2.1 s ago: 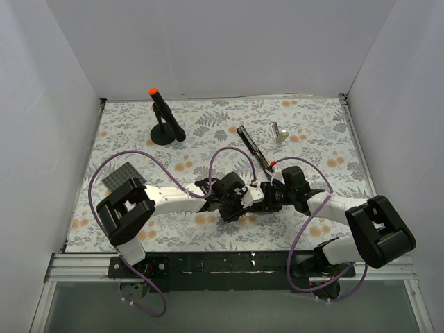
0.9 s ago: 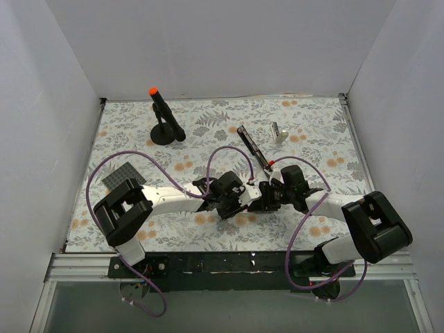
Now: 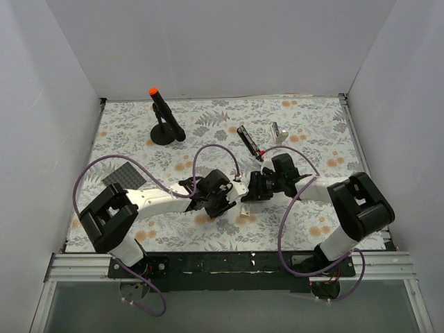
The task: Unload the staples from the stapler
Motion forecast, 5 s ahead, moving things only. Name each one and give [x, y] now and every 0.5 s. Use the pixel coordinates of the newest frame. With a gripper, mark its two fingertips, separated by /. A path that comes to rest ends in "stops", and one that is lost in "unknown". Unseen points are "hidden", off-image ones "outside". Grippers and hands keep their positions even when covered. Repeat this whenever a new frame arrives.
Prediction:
small white staple box: [245, 210] [245, 210] [245, 210] hidden [239, 216] [239, 216] hidden hidden [232, 216] stops
robot's left gripper: [219, 207]/[222, 214] [212, 213]/[216, 219] [212, 214]/[217, 219] [203, 196]/[208, 200] [203, 187]/[209, 191] [206, 186]/[211, 190] [211, 189]/[216, 193] [235, 193]/[240, 198] [253, 201]/[263, 206] [241, 184]/[263, 193] [193, 174]/[209, 173]
robot's right gripper: [242, 199]/[247, 199] [234, 195]/[242, 194] [246, 202]/[257, 202] [228, 207]/[238, 205] [232, 206]/[244, 204] [241, 214]/[253, 212] [230, 223]/[241, 221] [246, 217]/[259, 216] [262, 208]/[282, 210] [261, 200]/[283, 203] [260, 184]/[280, 182]

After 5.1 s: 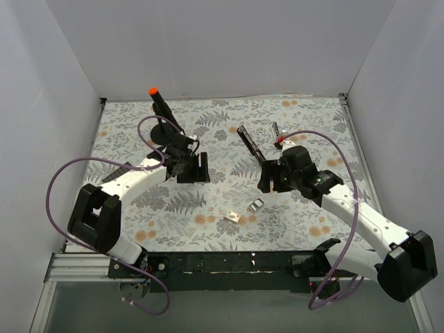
robot's left gripper: [194, 181]/[209, 180] [207, 202]/[216, 201] [208, 203]/[216, 202] [203, 201]/[211, 200] [193, 193]/[203, 191] [193, 192]/[204, 189] [192, 193]/[204, 190] [191, 193]/[204, 191] [191, 193]/[203, 190] [191, 194]/[203, 191] [197, 203]/[207, 199]
robot's right gripper: [258, 186]/[276, 184] [239, 217]/[248, 218] [234, 219]/[242, 220] [225, 216]/[234, 217] [232, 199]/[244, 196] [251, 209]/[250, 191] [260, 213]/[254, 197] [259, 213]/[252, 200] [256, 209]/[253, 202] [250, 216]/[248, 210] [244, 219]/[243, 211]

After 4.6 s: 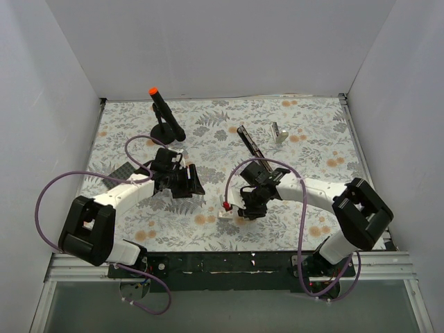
robot's left gripper: [193, 196]/[204, 193] [197, 205]/[207, 200] [201, 204]/[208, 200] [207, 211]/[213, 207] [213, 215]/[217, 213] [215, 214]/[219, 212] [218, 216]/[221, 215] stops
robot's right gripper: [250, 219]/[248, 212] [242, 220]/[241, 209] [239, 218]/[239, 211] [237, 219]/[237, 213] stops

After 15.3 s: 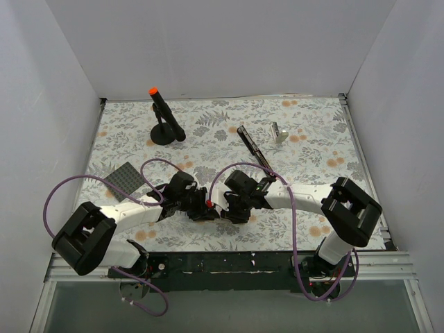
robot's left gripper: [214, 218]/[219, 216] [211, 220]/[216, 218] [213, 220]/[216, 219] [214, 219]/[216, 219] [214, 220]/[217, 219] [214, 220]/[217, 219] [214, 221]/[217, 219] [212, 221]/[219, 219] [212, 223]/[216, 221] [210, 222]/[215, 220] [210, 222]/[212, 221]

